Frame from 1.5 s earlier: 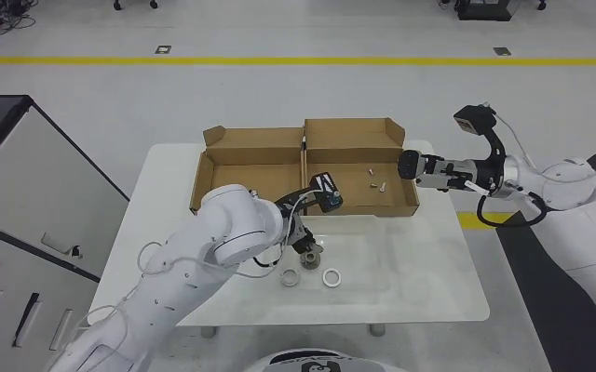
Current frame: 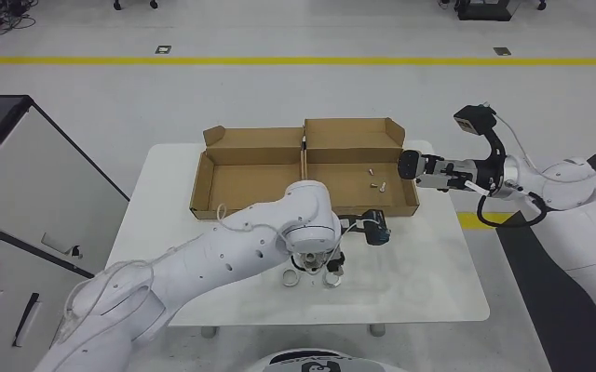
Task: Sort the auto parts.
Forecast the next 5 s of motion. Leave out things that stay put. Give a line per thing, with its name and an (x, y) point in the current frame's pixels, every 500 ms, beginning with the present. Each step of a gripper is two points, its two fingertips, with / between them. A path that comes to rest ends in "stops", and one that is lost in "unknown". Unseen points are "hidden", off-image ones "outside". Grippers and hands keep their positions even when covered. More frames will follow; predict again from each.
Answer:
silver metal ring: (332, 278) (332, 278) (332, 278) (332, 278) (332, 278) (332, 278) (332, 278) (332, 278) (332, 278) (339, 272) (347, 265)
robot's left gripper: (332, 229)/(339, 277) (333, 238)/(336, 270) (334, 249)/(335, 281) (333, 255)/(334, 282) (333, 258)/(334, 282) (334, 258)/(335, 280) (331, 258)/(332, 279) (330, 259)/(331, 278) (329, 264)/(330, 274) (338, 263)/(338, 264) (347, 256)/(347, 257)

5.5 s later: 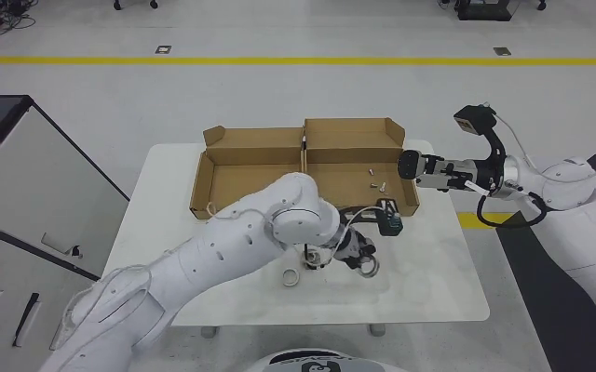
silver metal ring: (368, 267) (365, 242) (353, 230) (340, 220) (302, 186) (284, 174) (271, 168) (248, 159) (216, 152) (219, 155) (235, 153)
robot's left gripper: (367, 258)/(367, 258) (368, 233)/(368, 233) (366, 222)/(365, 223) (351, 208)/(351, 209) (325, 176)/(324, 177) (247, 148)/(246, 149) (246, 137)/(245, 138) (277, 152)/(276, 152) (244, 138)/(243, 139) (287, 164)/(287, 165) (231, 136)/(230, 137)

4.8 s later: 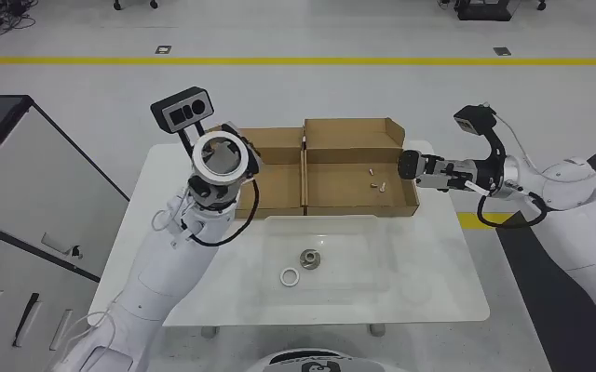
silver metal ring: (221, 157) (258, 147) (294, 136) (317, 127) (309, 119) (288, 134) (283, 151) (278, 167) (276, 178) (274, 181) (272, 181)
robot's left gripper: (244, 144)/(243, 144) (232, 136)/(231, 136) (313, 118)/(313, 118) (320, 124)/(320, 124) (304, 113)/(304, 113) (281, 136)/(281, 136) (274, 146)/(275, 146) (273, 166)/(274, 166) (270, 178)/(271, 178) (270, 181)/(271, 182) (253, 168)/(290, 184)

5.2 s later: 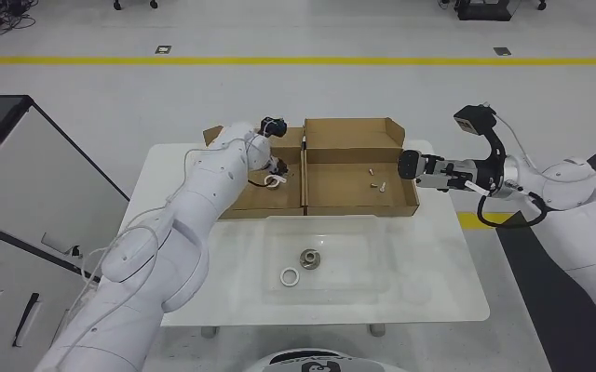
robot's left gripper: (253, 159)/(292, 175) (268, 141)/(303, 162) (268, 166)/(299, 202) (278, 195)/(301, 242) (289, 208)/(313, 254) (288, 209)/(313, 255) (297, 218)/(317, 270) (304, 223)/(320, 272) (302, 234)/(312, 266) (302, 236)/(311, 267) (302, 239)/(311, 267)

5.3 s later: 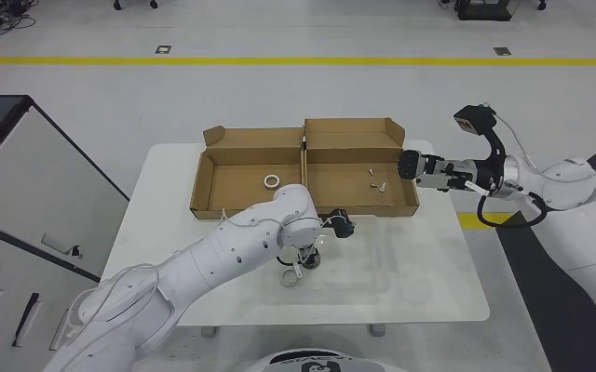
metal flange with four holes: (310, 259) (310, 259) (310, 259) (310, 259) (310, 259) (310, 258) (312, 256) (321, 250) (333, 241) (346, 232) (352, 212)
robot's left gripper: (304, 242)/(311, 266) (305, 245)/(312, 268) (306, 247)/(312, 269) (306, 247)/(312, 268) (306, 246)/(312, 268) (306, 247)/(312, 268) (310, 253)/(312, 257) (320, 246)/(321, 250) (325, 247)/(326, 252) (344, 228)/(345, 232) (349, 208)/(350, 212)

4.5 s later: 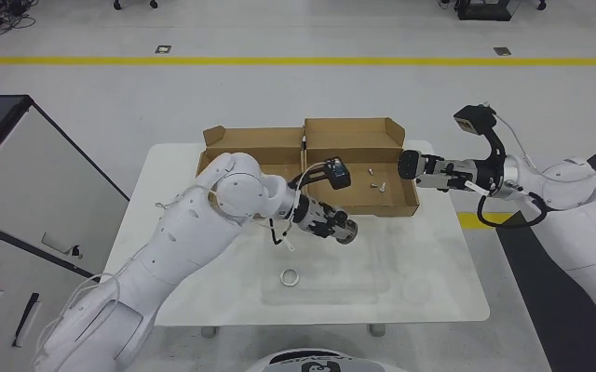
metal flange with four holes: (346, 232) (352, 212) (333, 193) (331, 193) (329, 192) (315, 183) (252, 144) (204, 122) (235, 134) (226, 137) (238, 139)
robot's left gripper: (344, 228)/(345, 232) (349, 208)/(350, 212) (332, 192)/(332, 195) (331, 186)/(329, 191) (327, 180)/(324, 186) (321, 181)/(316, 186) (260, 137)/(249, 142) (201, 115)/(186, 119) (262, 136)/(254, 140) (206, 125)/(192, 129) (253, 135)/(244, 140)

